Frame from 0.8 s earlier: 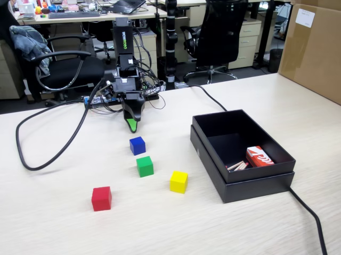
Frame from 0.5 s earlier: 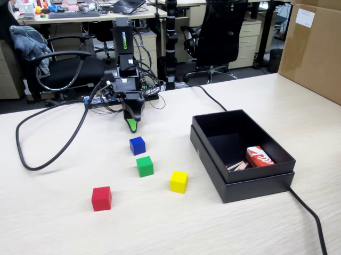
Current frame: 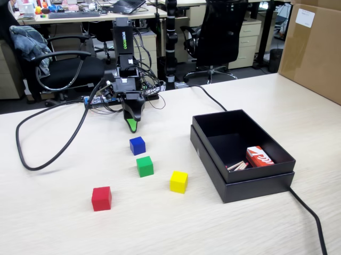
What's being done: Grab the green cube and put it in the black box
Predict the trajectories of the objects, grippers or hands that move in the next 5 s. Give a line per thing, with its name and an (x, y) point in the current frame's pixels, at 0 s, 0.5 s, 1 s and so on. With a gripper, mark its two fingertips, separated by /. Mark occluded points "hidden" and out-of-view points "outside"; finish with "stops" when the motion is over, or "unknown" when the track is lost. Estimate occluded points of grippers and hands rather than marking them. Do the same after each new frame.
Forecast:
green cube: (145, 166) (145, 166) (145, 166) (145, 166) (145, 166) (145, 166) (145, 166) (145, 166) (145, 166) (150, 155) (184, 122)
black robot gripper: (137, 121)/(134, 132) (137, 121)/(134, 132) (137, 121)/(134, 132) (137, 121)/(134, 132) (137, 123)/(133, 130) (139, 114)/(135, 118) (140, 130)/(137, 129) (141, 165)/(139, 155) (143, 177)/(141, 164) (148, 166)/(147, 156) (184, 131)/(179, 127)

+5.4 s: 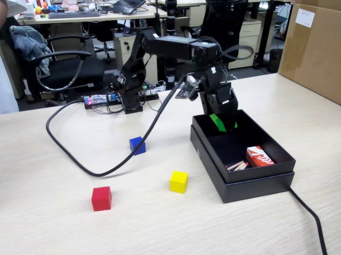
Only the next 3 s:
green cube: (229, 123) (223, 143) stops
black robot gripper: (230, 132)/(224, 130) (224, 152)/(218, 147) (198, 134)/(193, 132) (172, 115)/(167, 117) (150, 102)/(146, 107) (145, 111)/(142, 118) (140, 119)/(138, 129)

